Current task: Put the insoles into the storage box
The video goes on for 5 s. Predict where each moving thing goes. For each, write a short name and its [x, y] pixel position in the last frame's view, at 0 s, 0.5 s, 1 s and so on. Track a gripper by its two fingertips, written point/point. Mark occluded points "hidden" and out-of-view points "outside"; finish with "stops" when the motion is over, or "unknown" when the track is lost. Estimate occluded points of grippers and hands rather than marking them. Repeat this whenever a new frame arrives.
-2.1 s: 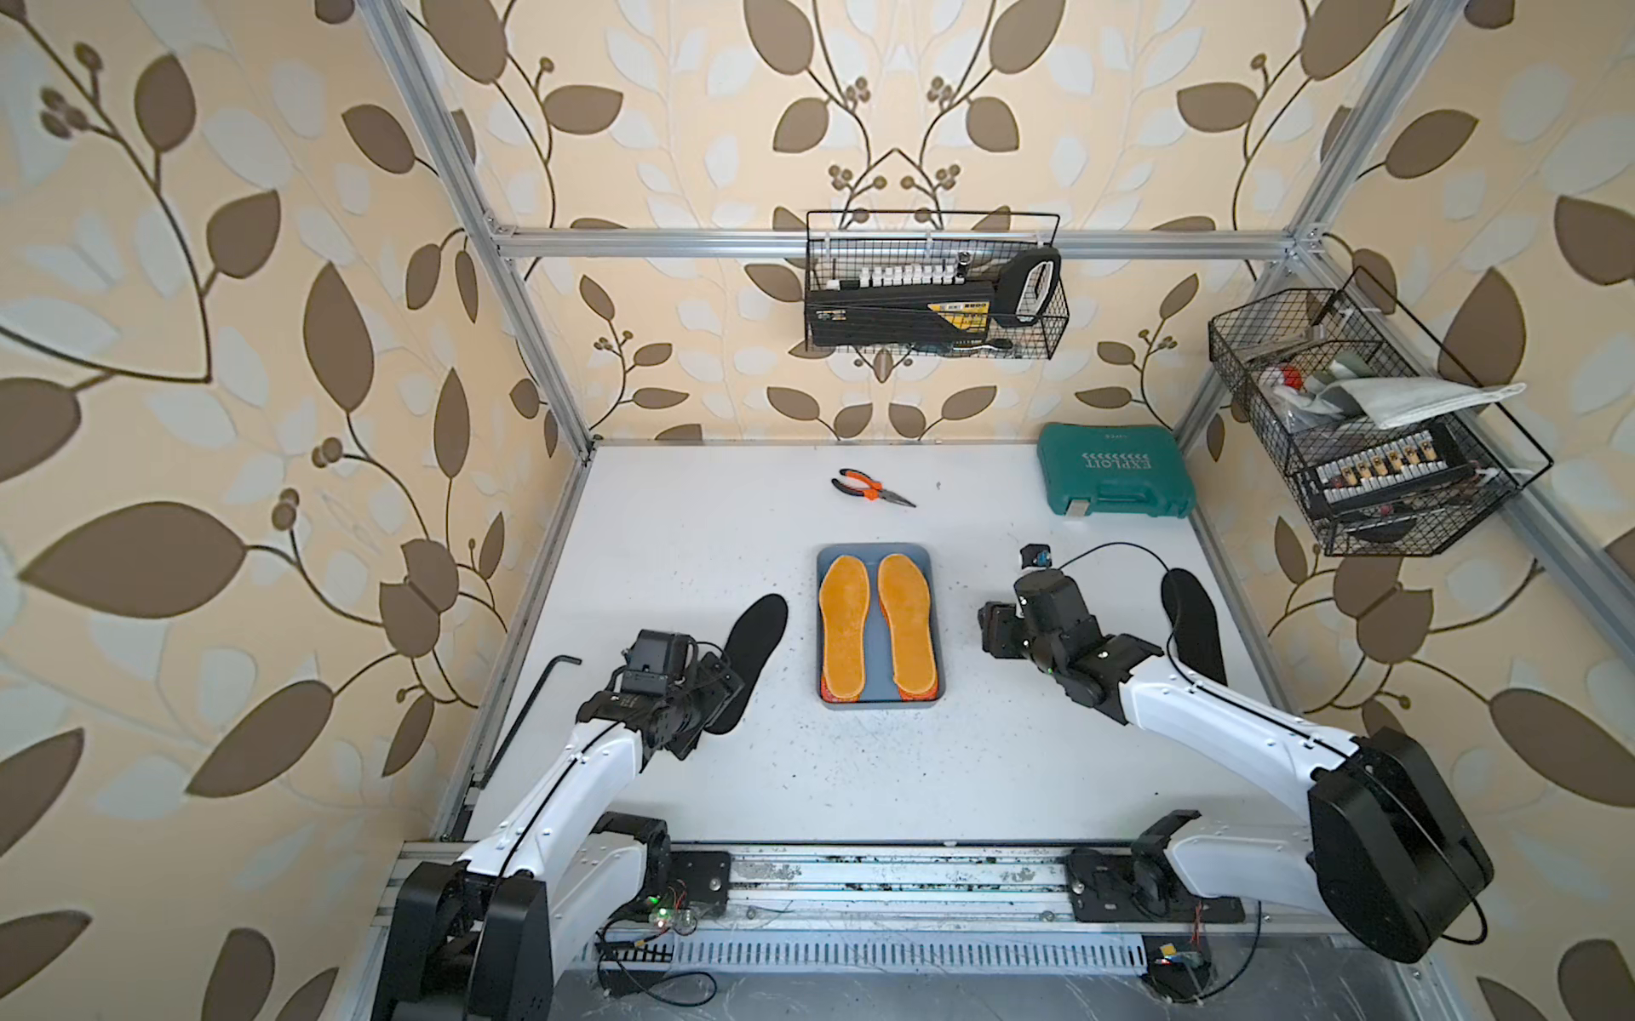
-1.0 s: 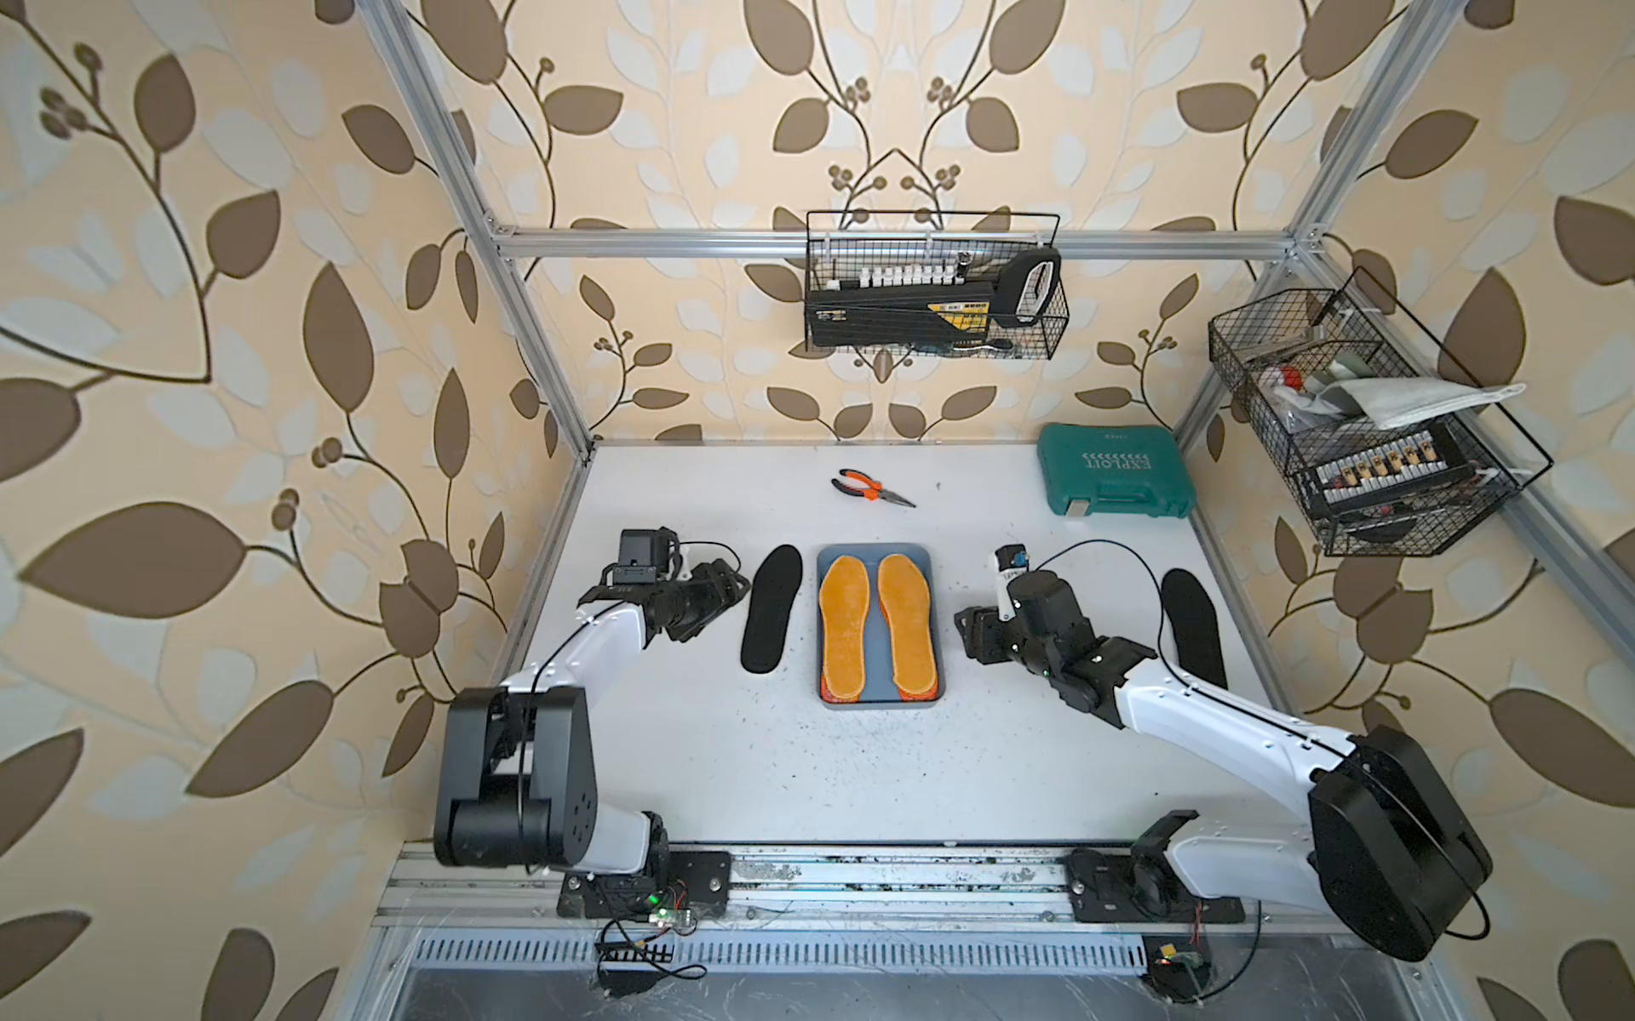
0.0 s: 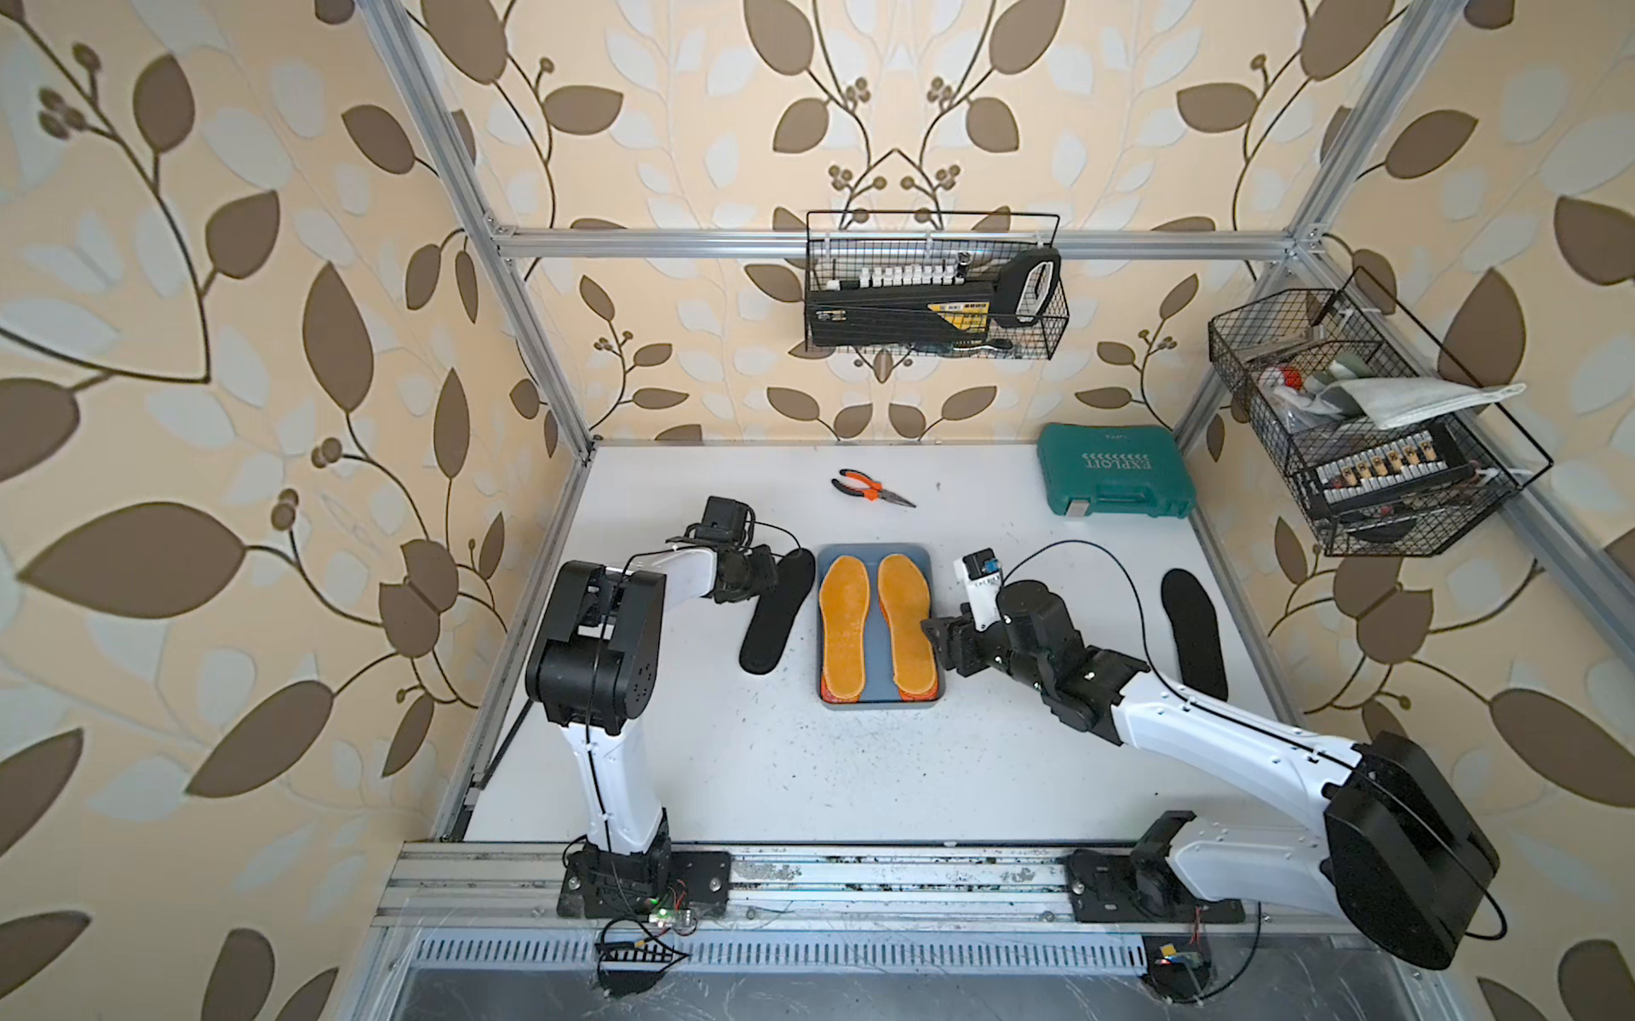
black insole: [777, 610] [784, 615] [784, 620] [786, 620] [794, 618] [779, 628] [761, 607] [789, 599] [832, 608] [841, 620] [843, 620]
robot's left gripper: [758, 584]/[772, 579] [761, 592]/[762, 591] [742, 623]/[752, 616] [756, 623]/[774, 610] [774, 615]/[775, 614] [758, 620]/[759, 620] [738, 599]/[739, 599] [765, 588]/[766, 587] [812, 600]/[813, 600] [818, 612]/[819, 612] [823, 614]/[824, 613]
robot's right gripper: [923, 625]/[960, 611] [926, 622]/[963, 609] [927, 622]/[964, 609] [927, 623]/[964, 610] [926, 625]/[964, 613] [927, 626]/[965, 613] [929, 625]/[967, 614] [941, 618]/[987, 607] stops

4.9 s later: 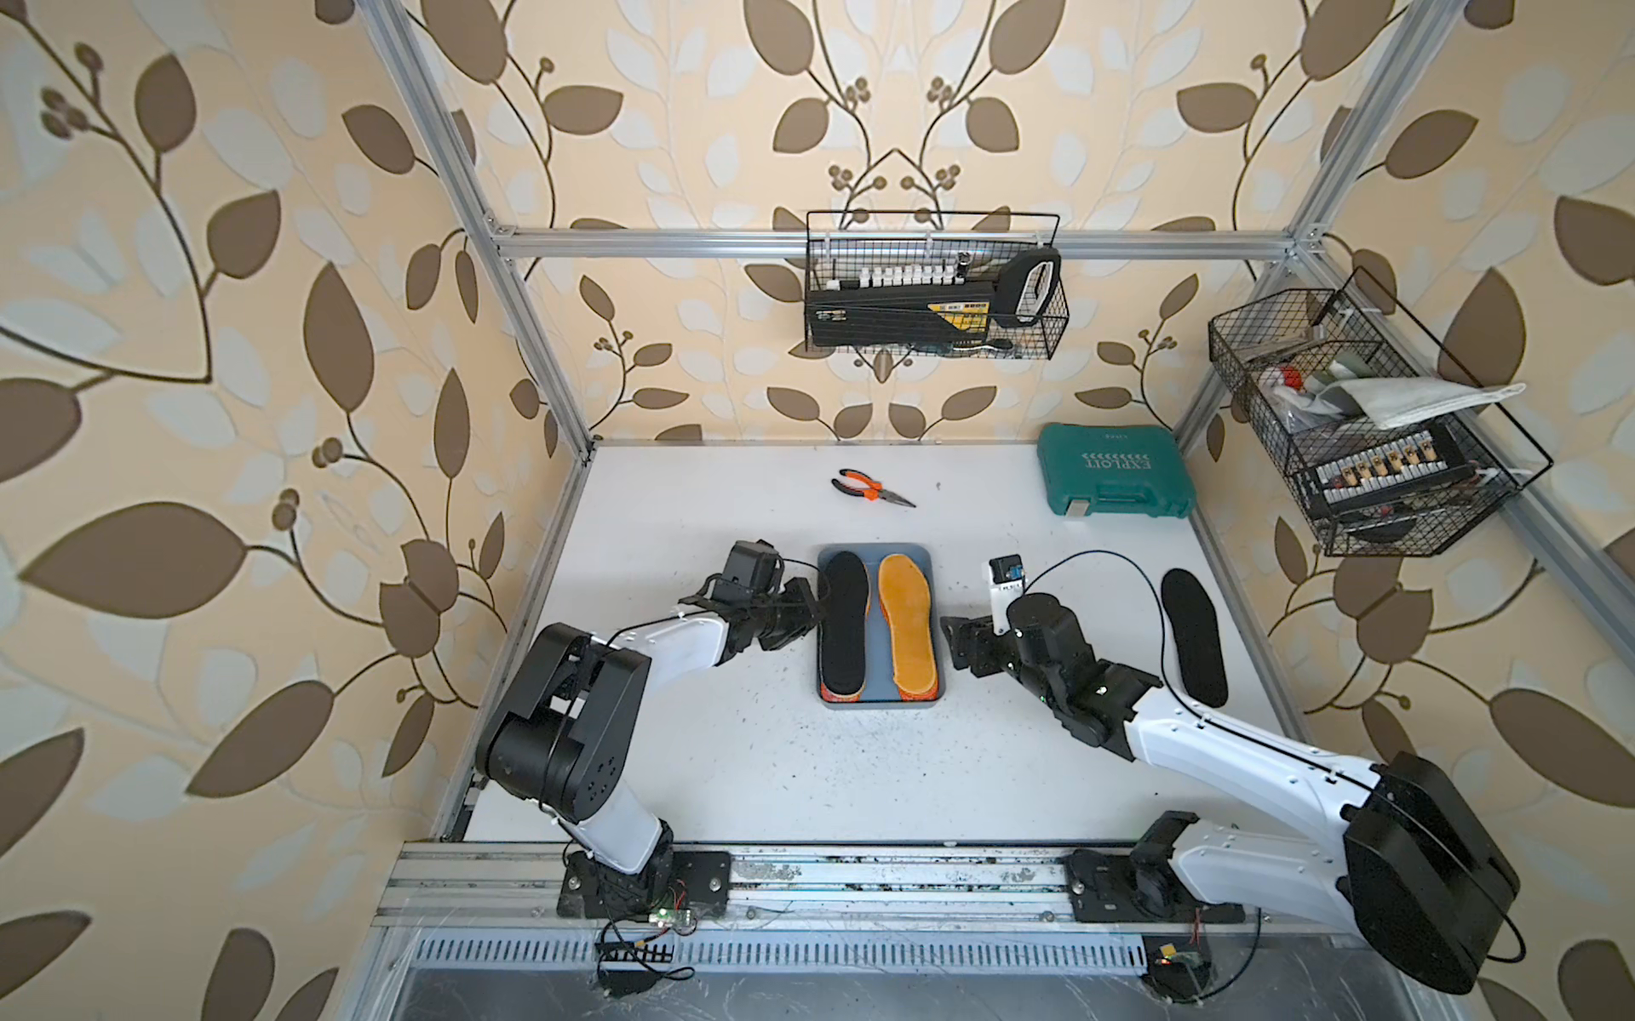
black insole: [1193, 636] [1193, 636] [1193, 636] [1193, 636] [1193, 636] [1193, 636] [1192, 635] [1183, 630] [1153, 618] [1099, 613] [1064, 607]
robot's left gripper: [822, 612]/[822, 612] [822, 612]/[822, 611] [821, 610]/[827, 606] [826, 612]/[833, 607] [809, 604]/[823, 595] [786, 606]/[810, 605] [806, 621]/[828, 625] stops
robot's right gripper: [943, 621]/[993, 610] [943, 622]/[993, 611] [943, 622]/[992, 611] [942, 625]/[992, 614] [949, 621]/[1000, 611] [1173, 568]/[1225, 601] [1202, 614]/[1237, 651] [1200, 618]/[1218, 642] [1193, 628]/[1194, 629] [1114, 619]/[1115, 620] [1097, 598]/[1099, 600]

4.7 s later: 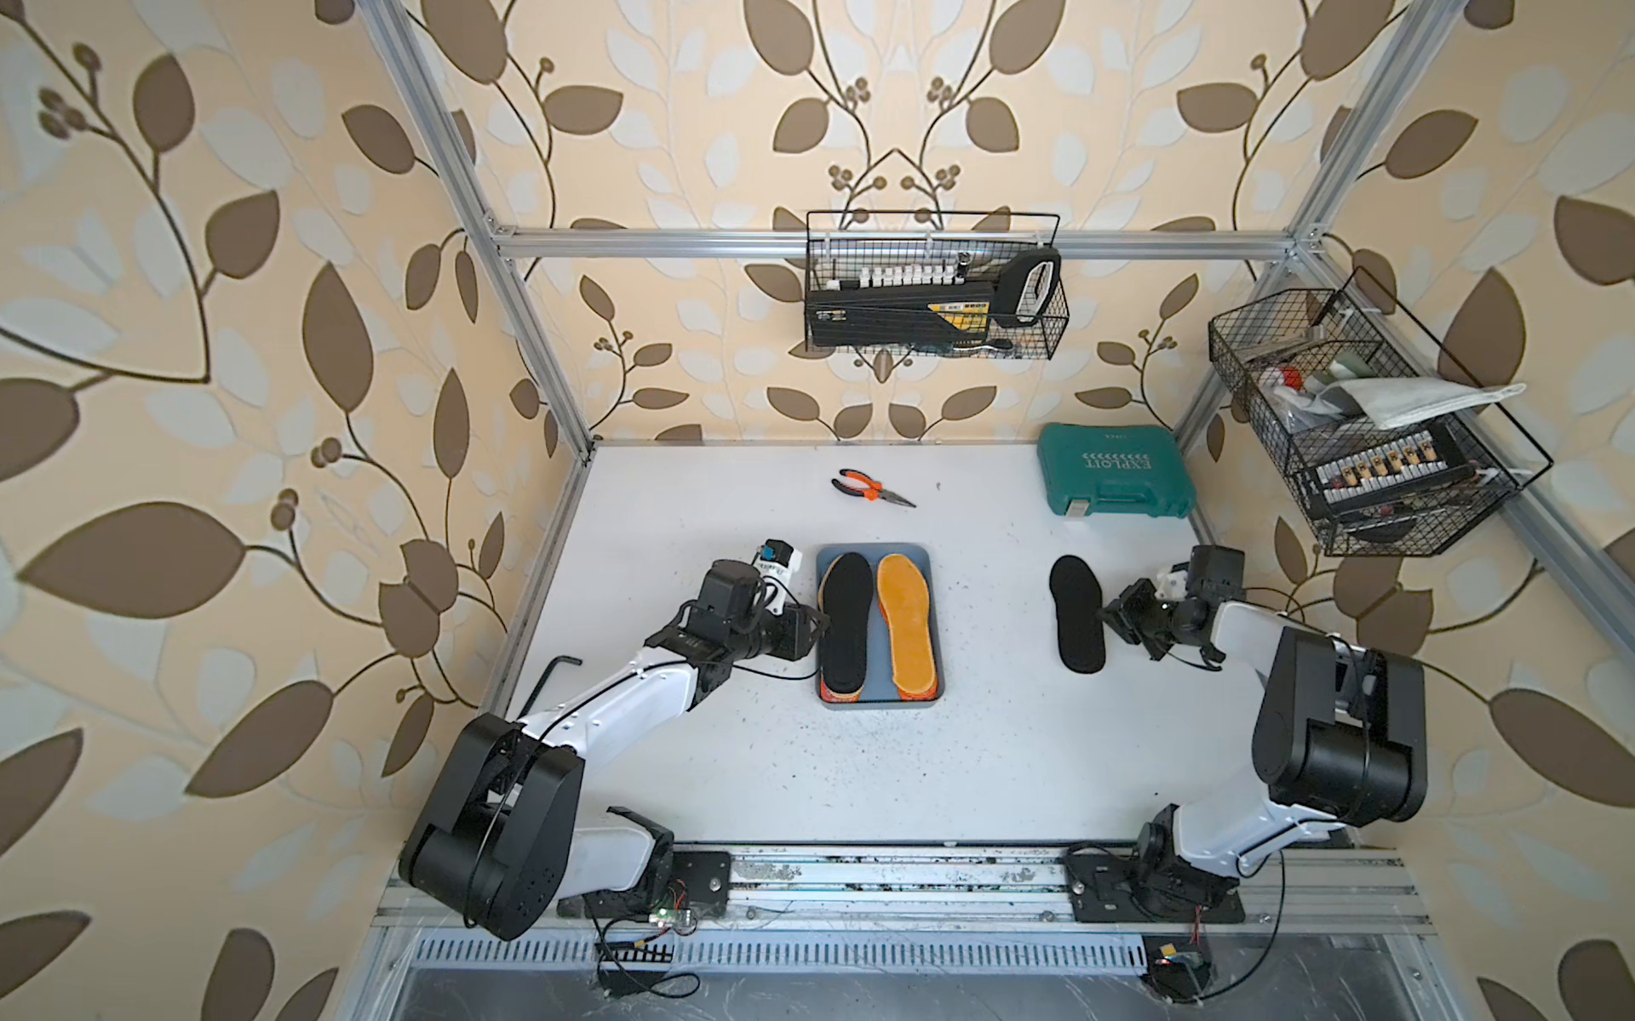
black insole: [1078, 613] [1056, 605] [1035, 597] [978, 607] [932, 610] [912, 617] stops
robot's left gripper: [806, 617]/[828, 621] [805, 616]/[828, 621] [800, 612]/[839, 621] [796, 611]/[843, 623] [795, 611]/[843, 624] [795, 611]/[844, 624] [795, 611]/[844, 624] [795, 611]/[844, 624] [786, 611]/[838, 624] [620, 607]/[689, 590] [594, 625]/[658, 603]
robot's right gripper: [1100, 613]/[1101, 614] [1094, 595]/[1095, 596] [1058, 588]/[1059, 589] [1002, 599]/[1003, 600] [957, 602]/[958, 603] [935, 610]/[935, 611] [929, 612]/[929, 613] [930, 610]/[936, 617] [945, 578]/[976, 594] [1088, 568]/[1158, 584] [1088, 584]/[1153, 601]

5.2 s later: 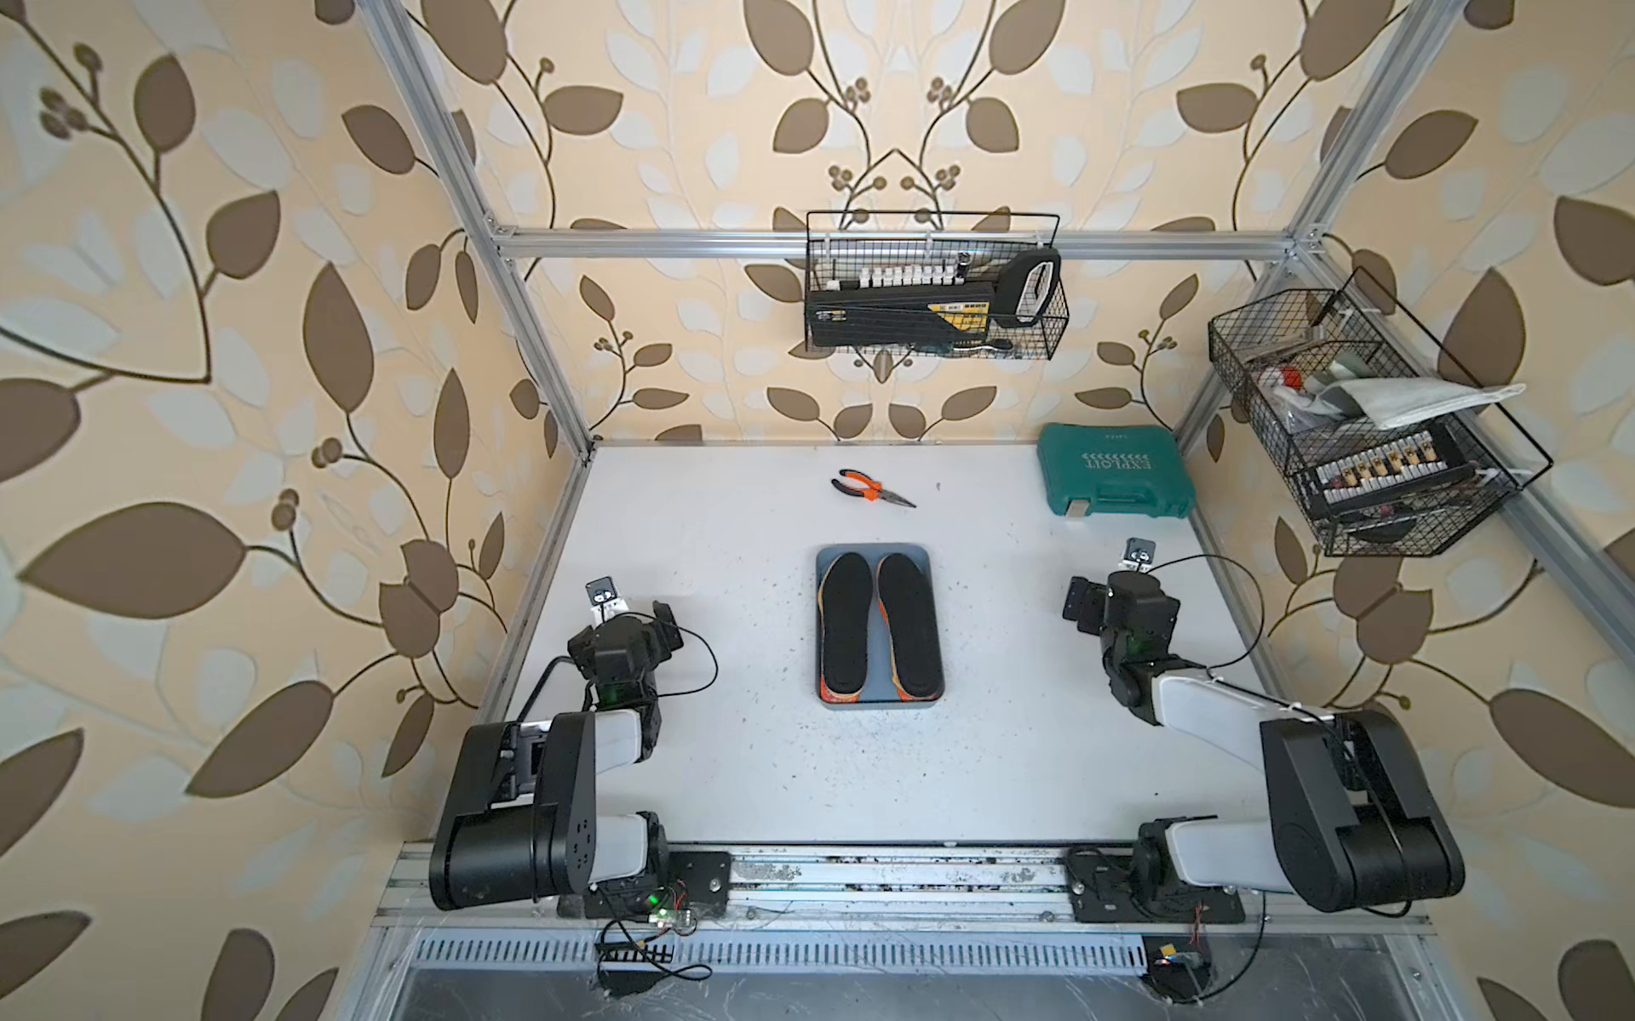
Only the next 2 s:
robot's left gripper: [593, 629]/[655, 606] [614, 614]/[675, 598] [621, 603]/[681, 590] stops

